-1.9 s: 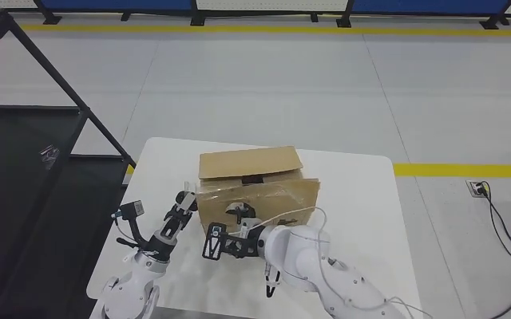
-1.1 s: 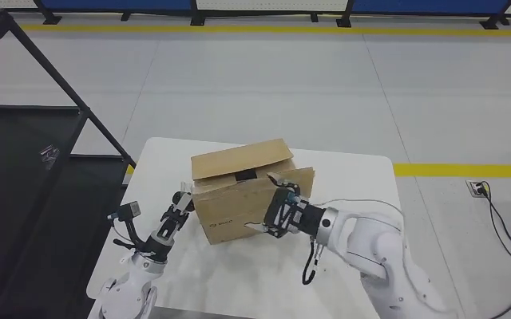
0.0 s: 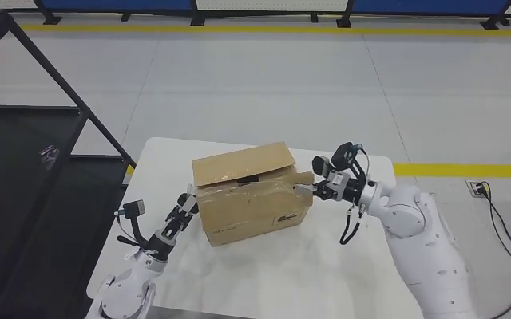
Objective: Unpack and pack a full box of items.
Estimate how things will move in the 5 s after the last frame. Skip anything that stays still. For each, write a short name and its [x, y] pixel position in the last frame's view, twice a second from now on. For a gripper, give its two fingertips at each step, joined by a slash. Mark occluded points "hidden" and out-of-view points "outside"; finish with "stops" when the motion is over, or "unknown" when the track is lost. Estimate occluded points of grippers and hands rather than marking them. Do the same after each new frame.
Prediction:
clear tape strip: [241, 188] [242, 187] [239, 185] [237, 184] [235, 183] [233, 182] [228, 185] [228, 191] [232, 197] [244, 198] [254, 199]
robot's left gripper: [195, 194]/[195, 194] [196, 192]/[196, 192] [193, 190]/[193, 191] [184, 190]/[184, 190] [184, 190]/[184, 190] [184, 186]/[184, 186] [178, 183]/[178, 183] [181, 182]/[181, 182] [191, 181]/[191, 181] [215, 179]/[215, 179] [240, 170]/[240, 171]
robot's right gripper: [294, 189]/[315, 161] [292, 178]/[296, 172] [288, 177]/[288, 176] [288, 172]/[288, 172] [288, 172]/[288, 172] [288, 175]/[288, 175] [286, 183]/[286, 183] [288, 205]/[289, 205] [294, 217]/[325, 187] [284, 226]/[312, 193] [272, 230]/[300, 197]

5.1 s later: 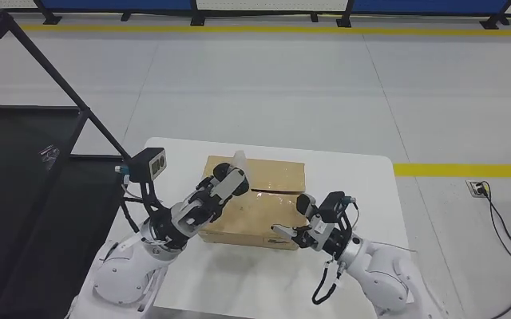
clear tape strip: [256, 199] [258, 201] [264, 207] [270, 213] [275, 217] [271, 216] [266, 215] [261, 215] [258, 215] [260, 217] [262, 220]
robot's left gripper: [243, 169]/[243, 169] [254, 171]/[254, 171] [271, 177]/[271, 177] [287, 191]/[287, 191] [293, 189]/[293, 190] [287, 187]/[287, 187] [269, 183]/[268, 183] [268, 180]/[268, 181] [285, 183]/[285, 183] stops
robot's right gripper: [272, 230]/[300, 197] [270, 222]/[288, 198] [271, 220]/[283, 198] [280, 222]/[274, 194] [264, 232]/[250, 205] [261, 223]/[256, 215] [265, 216]/[265, 216] [260, 221]/[260, 221] [246, 232]/[240, 222] [260, 226]/[247, 215] [270, 224]/[251, 212]

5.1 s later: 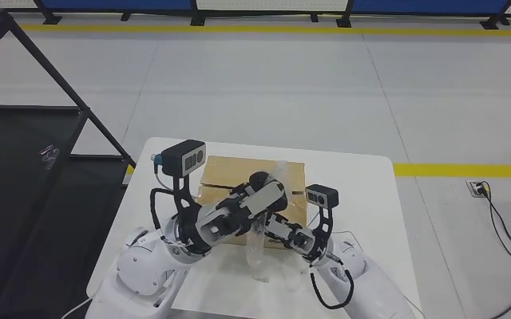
clear tape strip: [263, 220] [261, 218] [260, 216] [257, 210] [255, 206] [256, 203] [257, 201] [254, 194] [240, 185] [222, 183] [216, 183]
robot's left gripper: [283, 183]/[283, 183] [282, 184]/[282, 184] [279, 180]/[279, 181] [269, 171]/[268, 171] [265, 168]/[265, 169] [264, 170]/[263, 171] [265, 174]/[265, 175] [256, 170]/[256, 171] [218, 159]/[218, 159] [178, 156]/[178, 156] [174, 160]/[174, 160]
robot's right gripper: [271, 225]/[252, 213] [273, 238]/[251, 223] [260, 258]/[243, 240] [265, 261]/[246, 239] [270, 273]/[248, 235] [252, 254]/[252, 229] [241, 242]/[253, 213] [251, 226]/[251, 226] [256, 220]/[257, 220] [266, 212]/[267, 212] [269, 209]/[269, 209]

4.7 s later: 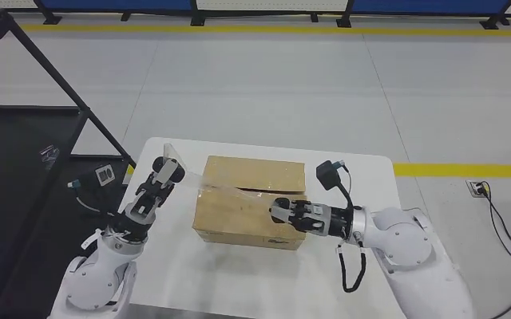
clear tape strip: [218, 184] [214, 182] [212, 176] [220, 177] [226, 181] [230, 184] [234, 186] [238, 187] [240, 187] stops
robot's left gripper: [175, 158]/[175, 158] [166, 157]/[166, 157] [159, 161]/[159, 161] [170, 169]/[170, 169] [180, 174]/[180, 174] [182, 176]/[182, 176] [187, 179]/[187, 179] [188, 181]/[188, 181] [189, 182]/[189, 182] [190, 182]/[190, 182] [192, 185]/[192, 184]
robot's right gripper: [269, 209]/[269, 209] [270, 204]/[270, 204] [272, 197]/[273, 197] [274, 194]/[274, 193] [270, 200]/[270, 200] [270, 199]/[270, 199] [277, 202]/[277, 202] [281, 196]/[281, 196] [281, 196]/[281, 197] [281, 192]/[281, 193] [285, 195]/[285, 195]

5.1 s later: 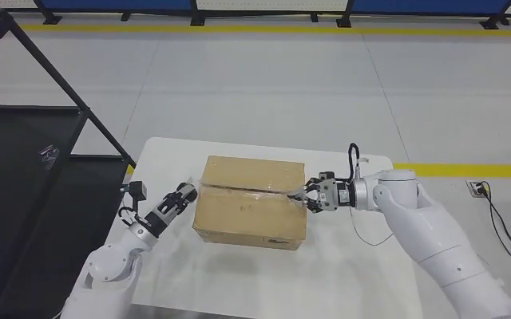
brown cardboard box: [251, 202] [251, 202] [251, 202] [251, 202] [251, 202] [251, 202] [251, 202] [251, 202] [260, 201] stops
clear tape strip: [244, 190] [244, 190] [244, 189] [247, 189] [249, 190] [250, 190] [251, 190] [251, 194] [259, 191] stops
robot's left gripper: [193, 185]/[193, 184] [192, 189]/[191, 183] [188, 189]/[187, 184] [183, 190]/[182, 186] [175, 182]/[174, 179] [200, 175]/[200, 175] [206, 178]/[206, 178] [210, 179]/[210, 179] [222, 178]/[222, 178] [217, 176]/[218, 176] [235, 177]/[235, 177]

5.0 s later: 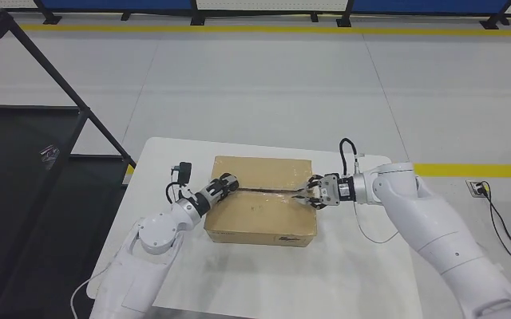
robot's left gripper: [235, 177]/[235, 177] [243, 178]/[244, 178] stops
robot's right gripper: [290, 188]/[291, 199] [291, 185]/[293, 200] [294, 178]/[297, 203] [301, 167]/[306, 212] [306, 157]/[309, 206] [313, 151]/[314, 199] [323, 149]/[322, 196] [341, 128]/[321, 174] [292, 180]/[292, 202] [284, 196]/[284, 196] [282, 192]/[282, 192]

